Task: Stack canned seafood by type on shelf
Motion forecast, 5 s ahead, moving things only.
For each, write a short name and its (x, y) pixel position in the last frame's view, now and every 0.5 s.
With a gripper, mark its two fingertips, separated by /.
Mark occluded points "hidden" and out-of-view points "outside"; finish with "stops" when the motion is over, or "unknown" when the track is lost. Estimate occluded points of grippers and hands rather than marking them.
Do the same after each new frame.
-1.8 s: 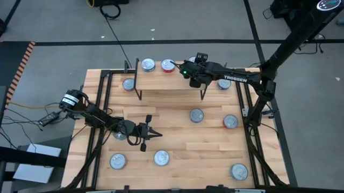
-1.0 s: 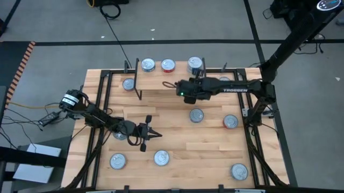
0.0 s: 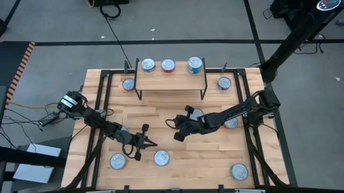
robot's left gripper: (158, 145)/(157, 145) (159, 129)/(159, 129) (160, 128)/(160, 128) (159, 128)/(160, 128) (159, 128)/(160, 128) (159, 128)/(160, 128) (160, 128)/(160, 128) (160, 131)/(160, 131) (156, 139)/(156, 139) (153, 152)/(153, 152) (149, 154)/(149, 154)
robot's right gripper: (173, 120)/(173, 120) (170, 123)/(171, 123) (171, 124)/(171, 124) (171, 124)/(171, 124) (170, 120)/(170, 120) (170, 119)/(170, 119) (174, 130)/(174, 129) (185, 137)/(185, 136) (200, 134)/(200, 134) (222, 131)/(222, 131) (225, 128)/(225, 128)

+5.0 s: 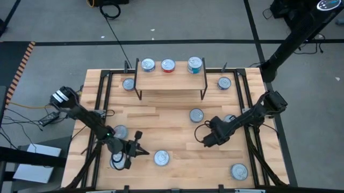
red-labeled seafood can: (231, 122) (231, 122) (231, 122) (231, 122) (230, 122) hidden hidden (198, 142) (198, 142) (195, 145) (190, 147)
robot's left gripper: (149, 154)/(149, 154) (147, 152)/(147, 152) (147, 152)/(147, 152) (147, 152)/(147, 152) (147, 152)/(147, 152) (147, 152)/(147, 152) (147, 152)/(147, 152) (148, 149)/(148, 149) (156, 138)/(156, 138) (160, 130)/(160, 130) (163, 132)/(163, 132)
robot's right gripper: (225, 128)/(225, 128) (228, 124)/(228, 124) (227, 128)/(227, 128) (213, 136)/(213, 136) (226, 125)/(226, 125) (229, 125)/(229, 125) (206, 140)/(206, 140) (198, 143)/(198, 143) (205, 135)/(205, 135) (205, 138)/(205, 138) (193, 143)/(193, 143)

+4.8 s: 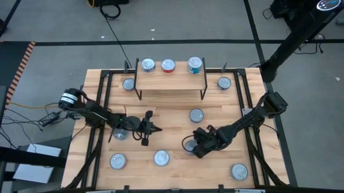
red-labeled seafood can: (192, 147) (187, 146) (183, 146) (178, 145) (176, 143) (174, 141) (172, 139) (169, 138) stops
robot's left gripper: (162, 130)/(162, 130) (165, 134)/(165, 134) (175, 134)/(175, 134) (175, 132)/(175, 132) (175, 133)/(175, 133) (174, 133)/(174, 133) (174, 134)/(174, 134) (173, 134)/(173, 134) (167, 129)/(167, 129) (163, 123)/(163, 123) (161, 136)/(160, 138)
robot's right gripper: (197, 142)/(197, 141) (192, 154)/(192, 154) (196, 155)/(196, 155) (186, 149)/(187, 149) (182, 152)/(182, 152) (178, 146)/(178, 145) (174, 142)/(174, 142) (172, 137)/(172, 137) (173, 137)/(173, 137) (173, 139)/(173, 138) (173, 140)/(174, 138)

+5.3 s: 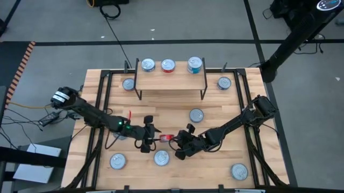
red-labeled seafood can: (167, 138) (167, 138) (167, 137) (166, 133) (165, 130) (165, 97) (168, 72) (169, 63) stops
robot's left gripper: (161, 132)/(161, 139) (164, 132)/(163, 143) (165, 131)/(164, 142) (166, 133)/(166, 141) (164, 128)/(164, 133) (166, 98)/(167, 103) (167, 70)/(168, 75) (168, 63)/(169, 67) (168, 61)/(169, 67) stops

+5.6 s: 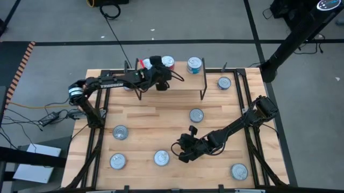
blue-labeled seafood can: (161, 158) (161, 158) (161, 158) (161, 158) (161, 158) (161, 158) (162, 157) (162, 154) (161, 147) (161, 141) (161, 128)
robot's left gripper: (164, 64)/(166, 72) (163, 85)/(163, 86) (155, 122)/(155, 123) (148, 138)/(148, 139) (149, 141)/(149, 142) (158, 151)/(158, 153) (162, 148)/(161, 152) (161, 144)/(160, 147) (162, 140)/(162, 140) (162, 136)/(162, 136) (162, 139)/(162, 139)

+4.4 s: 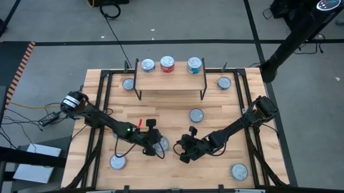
blue-labeled seafood can: (161, 144) (161, 128) (161, 128) (161, 129) (161, 130) (161, 132) (161, 134) stops
robot's left gripper: (162, 137)/(162, 137) (161, 138)/(161, 138) (156, 128)/(156, 129) (152, 119)/(152, 119) (155, 130)/(155, 130) (157, 137)/(157, 137) (153, 139)/(153, 139) (158, 124)/(158, 124) (158, 128)/(158, 128) (155, 128)/(155, 129) (154, 129)/(154, 132)
robot's right gripper: (177, 143)/(177, 142) (176, 143)/(176, 143) (175, 143)/(175, 142) (167, 138)/(167, 138) (166, 128)/(167, 128) (166, 126)/(166, 126) (167, 143)/(167, 142) (160, 150)/(160, 150) (163, 143)/(164, 142) (167, 142)/(167, 141) (170, 141)/(170, 140)

